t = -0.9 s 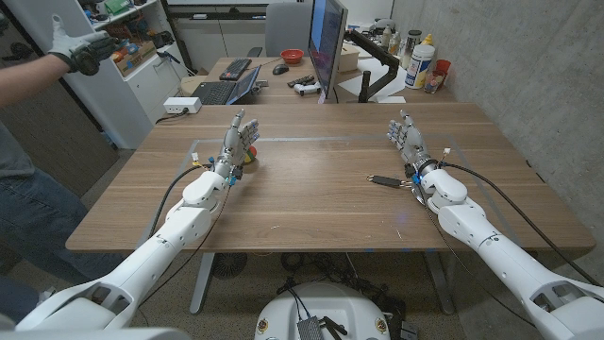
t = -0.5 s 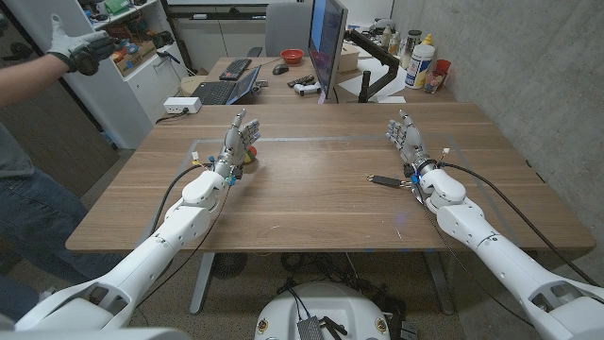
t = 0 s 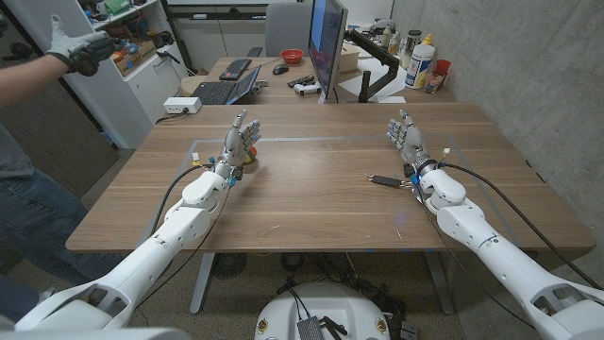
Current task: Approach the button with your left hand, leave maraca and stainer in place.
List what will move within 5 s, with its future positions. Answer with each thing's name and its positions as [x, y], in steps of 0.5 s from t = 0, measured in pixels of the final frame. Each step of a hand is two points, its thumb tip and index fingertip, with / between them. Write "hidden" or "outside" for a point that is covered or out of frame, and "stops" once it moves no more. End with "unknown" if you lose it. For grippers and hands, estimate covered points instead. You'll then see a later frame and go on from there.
left robot hand: [245, 110]/[258, 121] [245, 111]/[258, 121] [247, 111]/[259, 120] [248, 110]/[260, 118] [245, 111]/[256, 119] [243, 113]/[252, 118] [241, 116]/[250, 119] [237, 119]/[247, 121] [233, 121]/[243, 121] [229, 124]/[239, 122] [224, 127]/[234, 122]
gloved human hand: [55, 15]/[106, 32] [55, 16]/[106, 34] [54, 16]/[106, 34] [54, 16]/[106, 34] [52, 16]/[103, 34] [49, 15]/[100, 33] [43, 11]/[95, 29] [39, 9]/[93, 27] stops

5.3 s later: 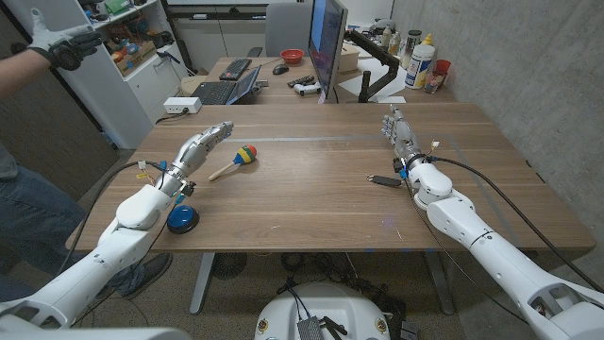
left robot hand: [220, 128]/[232, 123] [214, 133]/[227, 126] [209, 138]/[224, 129] [205, 142]/[220, 131] [201, 145]/[216, 132] [197, 150]/[211, 135] [194, 155]/[206, 137] [190, 159]/[202, 138] [187, 165]/[199, 141] [187, 172]/[198, 147] [189, 179]/[198, 153]
gloved human hand: [35, 8]/[91, 25] [35, 8]/[91, 24] [34, 6]/[90, 23] [33, 6]/[89, 23] [32, 6]/[88, 23] [31, 6]/[87, 23] [31, 6]/[87, 23] [31, 7]/[87, 23] [31, 5]/[86, 21] [28, 2]/[84, 17] [26, 0]/[82, 12]

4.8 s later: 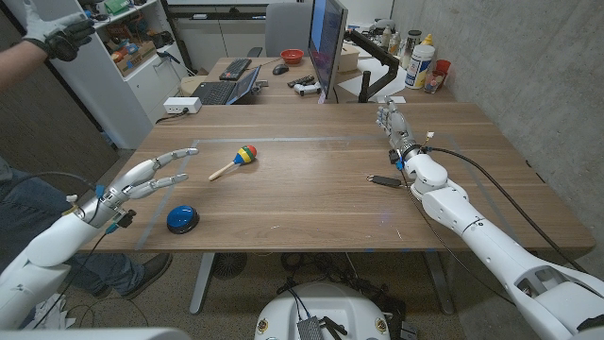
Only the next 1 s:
left robot hand: [188, 177]/[198, 151] [190, 182]/[198, 157] [195, 194]/[206, 167]
gloved human hand: [26, 0]/[83, 13] [25, 0]/[79, 9] [21, 0]/[75, 4]

